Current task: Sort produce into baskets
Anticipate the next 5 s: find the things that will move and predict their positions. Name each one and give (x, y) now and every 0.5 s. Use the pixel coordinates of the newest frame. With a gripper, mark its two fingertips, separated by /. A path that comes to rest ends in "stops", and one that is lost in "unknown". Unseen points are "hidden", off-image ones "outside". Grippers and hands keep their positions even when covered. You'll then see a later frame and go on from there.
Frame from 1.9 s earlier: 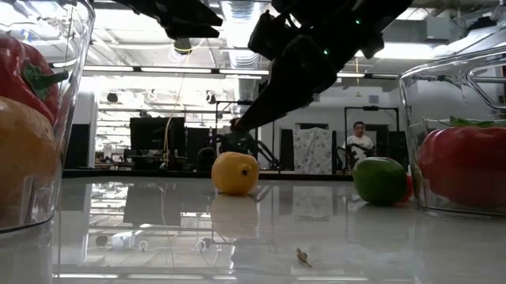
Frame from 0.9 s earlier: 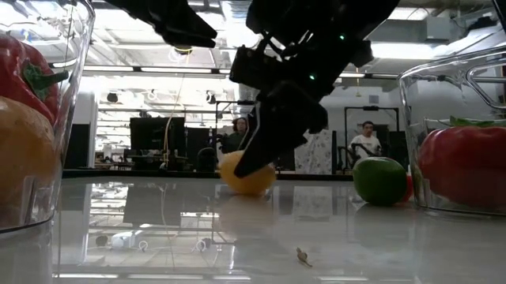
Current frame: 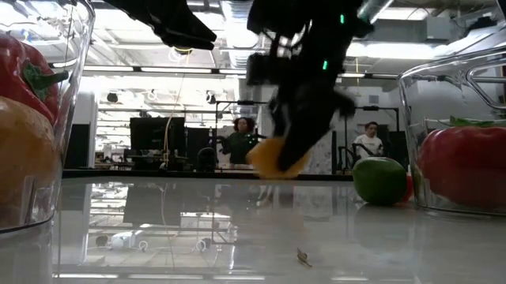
yellow lemon: (278, 158) (355, 84) (422, 91) (451, 98) hidden hidden hidden hidden hidden hidden hidden
green lime: (379, 181) (379, 181) (379, 181) (379, 181) (379, 181) (379, 181) (379, 181) (379, 181) (379, 181) (378, 181) (382, 166)
robot's left gripper: (213, 48)/(215, 40) (214, 46)/(217, 37) (219, 18)/(228, 6) (219, 10)/(229, 2) (219, 5)/outside (219, 11)/(229, 3) (217, 26)/(226, 18) (214, 19)/(217, 7) (195, 8)/outside stops
robot's right gripper: (275, 171)/(268, 164) (358, 92)/(341, 104) (453, 81)/(431, 104) (453, 104)/(441, 120) (470, 95)/(456, 121) (382, 86)/(388, 111) (358, 113)/(350, 139) (344, 138)/(345, 156) (362, 163)/(369, 169) (378, 181)/(385, 179) (375, 183)/(379, 181)

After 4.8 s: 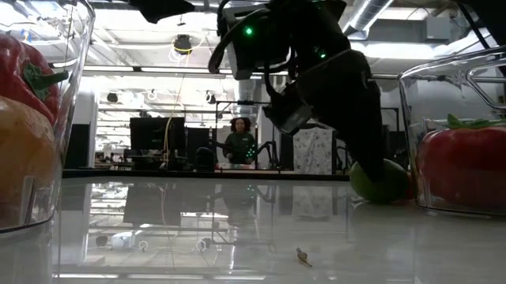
green lime: (378, 181) (387, 145) (397, 109) (406, 73) hidden hidden hidden hidden hidden hidden hidden
robot's right gripper: (377, 181)/(382, 180) (374, 183)/(377, 181) (344, 128)/(347, 129) (400, 78)/(396, 86) outside/(496, 77) (383, 94)/(396, 98) (380, 153)/(389, 152) (401, 181)/(403, 175) (393, 186)/(396, 178) (403, 193)/(404, 183) (405, 192)/(404, 183)

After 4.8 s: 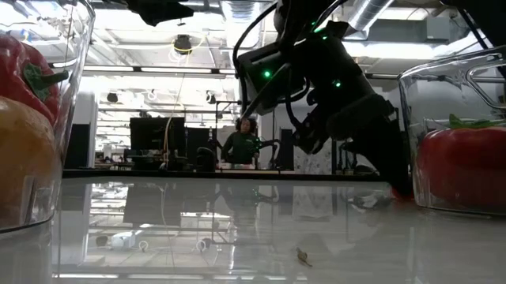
small red tomato: (406, 188) (397, 174) (389, 161) (383, 125) (409, 73) (486, 84) hidden hidden hidden hidden hidden
robot's left gripper: (193, 14)/outside (193, 14)/outside (193, 14)/outside (193, 14)/outside (193, 17)/(188, 2) (194, 10)/outside outside (170, 9)/outside (166, 34)/(172, 23) (160, 50)/(168, 34) (160, 62)/(167, 46)
robot's right gripper: (406, 192)/(406, 183) (404, 191)/(404, 184) (410, 182)/(408, 179) (362, 136)/(364, 136) (401, 61)/(402, 68) (481, 72)/(476, 76) (433, 94)/(434, 103) (368, 83)/(369, 94) (332, 63)/(325, 73) (346, 71)/(341, 79) (356, 72)/(355, 77)

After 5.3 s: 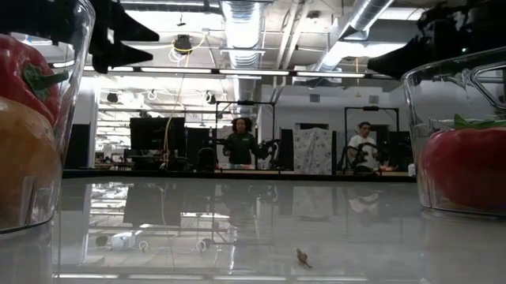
robot's left gripper: (153, 57)/(160, 40) (149, 59)/(154, 43) (157, 57)/(155, 35) (142, 61)/(140, 42) (144, 84)/(132, 67) (140, 94)/(131, 79) (138, 102)/(134, 93) stops
robot's right gripper: (367, 63)/(366, 68) (382, 58)/(381, 62) (389, 63)/(387, 67) (390, 60)/(388, 65) (389, 69)/(386, 73) (390, 70)/(387, 75) (391, 86)/(388, 91) stops

